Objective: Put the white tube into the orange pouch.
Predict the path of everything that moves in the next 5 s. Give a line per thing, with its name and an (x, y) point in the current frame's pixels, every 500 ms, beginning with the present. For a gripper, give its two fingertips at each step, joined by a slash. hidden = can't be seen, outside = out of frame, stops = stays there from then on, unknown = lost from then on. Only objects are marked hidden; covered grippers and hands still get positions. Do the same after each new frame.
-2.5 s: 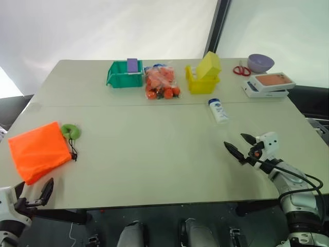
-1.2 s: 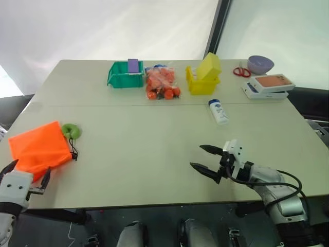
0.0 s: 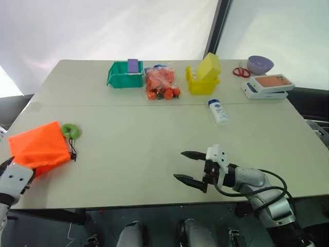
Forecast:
white tube with blue cap: (218, 111) (218, 111) (218, 111) (218, 111) (218, 111) (217, 111) (207, 114) (171, 150) (160, 149) hidden hidden
orange drawstring pouch: (39, 149) (70, 142) (110, 134) (151, 126) (138, 142) (137, 142) (138, 141) (137, 140) (136, 141) (132, 142) (131, 145)
green plush ring: (71, 132) hidden hidden hidden (149, 126) (149, 126) (149, 126) (149, 126) (151, 126) (151, 126) (157, 134)
left gripper: (14, 156)/(35, 169) (59, 143)/(64, 148) (107, 126)/(111, 130) (156, 109)/(159, 112) (140, 145)/(142, 147) (142, 142)/(144, 143) (143, 137)/(145, 138) (143, 138)/(145, 139) (141, 142)/(143, 144) (145, 153)/(147, 155) (136, 160)/(138, 162)
right gripper: (173, 175)/(181, 153) (184, 160)/(195, 142) (198, 140)/(213, 128) (212, 121)/(231, 114) (210, 119)/(227, 114) (215, 117)/(226, 114) (208, 126)/(218, 120) (179, 162)/(187, 152) (163, 159)/(170, 149) (145, 158)/(149, 147) (141, 164)/(150, 143)

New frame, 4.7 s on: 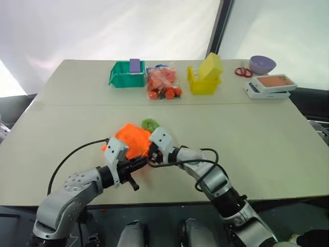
orange drawstring pouch: (131, 143) (129, 147) (119, 153) (121, 155) (127, 155) (128, 153) (128, 153) (128, 154) (126, 152) stops
green plush ring: (151, 127) (157, 138) (151, 147) (156, 145) (177, 137) (184, 127) (182, 124) (180, 123) (179, 121) stops
left gripper: (147, 157)/(149, 160) (126, 162)/(128, 164) (102, 168)/(105, 171) (103, 158)/(113, 167) (108, 135)/(118, 143) (140, 137)/(149, 153) (153, 140)/(160, 157) (158, 138)/(165, 157) (155, 134)/(164, 155) (154, 130)/(165, 151) (155, 130)/(167, 149)
right gripper: (138, 157)/(141, 146) (145, 163)/(155, 141) (152, 152)/(163, 136) (152, 146)/(163, 137) (178, 135)/(181, 133) (185, 126)/(187, 123) (184, 122)/(186, 120) (181, 122)/(183, 119) (180, 119)/(181, 117) stops

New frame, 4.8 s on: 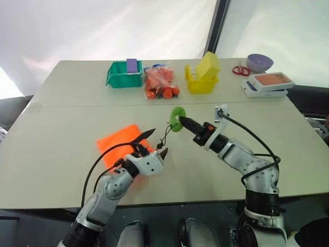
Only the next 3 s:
green plush ring: (178, 119) (178, 120) (177, 121) (177, 119) (183, 116) (185, 120) (175, 133)
left gripper: (156, 129)/(168, 148) (154, 132)/(167, 150) (156, 132)/(166, 145) (158, 136)/(162, 141) (150, 142)/(154, 144) (139, 146)/(146, 152) (131, 144)/(150, 160)
right gripper: (179, 118)/(180, 116) (179, 119)/(180, 117) (178, 119)/(179, 117) (178, 118)/(179, 116) (185, 114)/(186, 111) (191, 116)/(195, 114) (191, 119)/(204, 120)

